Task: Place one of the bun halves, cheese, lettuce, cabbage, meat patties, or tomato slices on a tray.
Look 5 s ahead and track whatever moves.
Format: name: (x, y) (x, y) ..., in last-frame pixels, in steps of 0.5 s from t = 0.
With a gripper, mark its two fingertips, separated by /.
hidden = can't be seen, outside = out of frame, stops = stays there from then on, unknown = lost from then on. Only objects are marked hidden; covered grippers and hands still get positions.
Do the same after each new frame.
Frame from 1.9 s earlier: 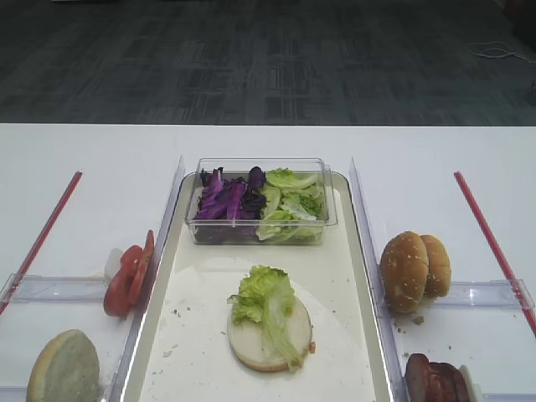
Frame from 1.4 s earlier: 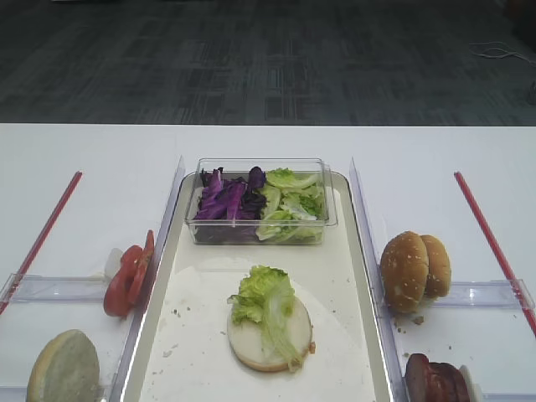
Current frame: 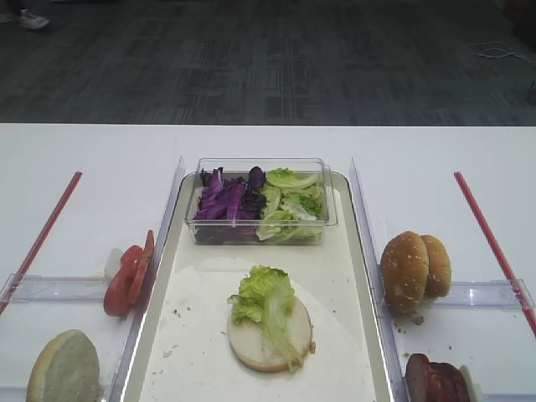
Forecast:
robot's right gripper: outside (507, 357)/outside (419, 369)/(474, 369) (384, 370)/(436, 367) (378, 380)/(429, 376) (361, 381)/(410, 379) (370, 379)/(419, 377) (371, 387)/(417, 384) (380, 390)/(420, 386) (398, 389)/(411, 388) (403, 390)/(413, 389)

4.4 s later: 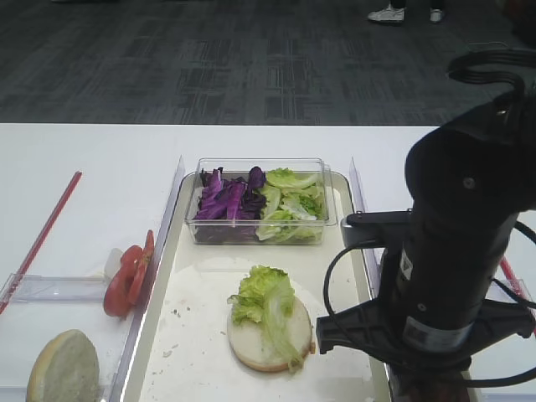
round pink meat slice: (417, 382) (416, 383) (392, 369) (368, 356) (341, 340) (306, 317) (275, 306) (268, 306) (261, 305) (259, 307) (260, 310)
robot's right gripper: (396, 389)/(411, 387) (403, 391)/(413, 390) (397, 363)/(407, 362) (373, 347)/(383, 347) (332, 332)/(342, 332) (303, 309)/(311, 309) (274, 291)/(282, 292) (257, 292)/(264, 295) (255, 293)/(261, 296) (269, 288)/(274, 291) (266, 298)/(271, 302)

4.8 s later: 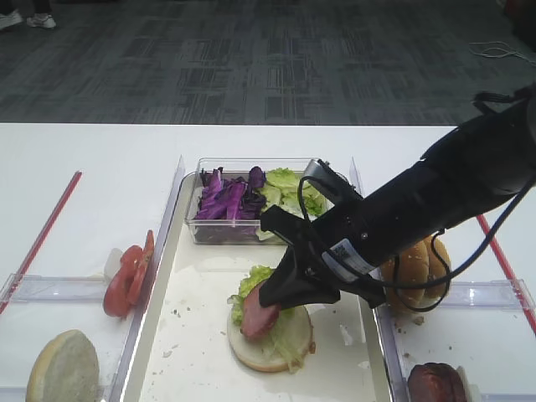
robot's right gripper: (266, 297)/(271, 301) (265, 297)/(272, 302) (247, 271)/(276, 287) (264, 274)/(296, 286) (287, 245)/(322, 253) (316, 172)/(353, 175) (344, 155)/(380, 159) (464, 118)/(502, 122) (494, 115)/(533, 119) outside outside

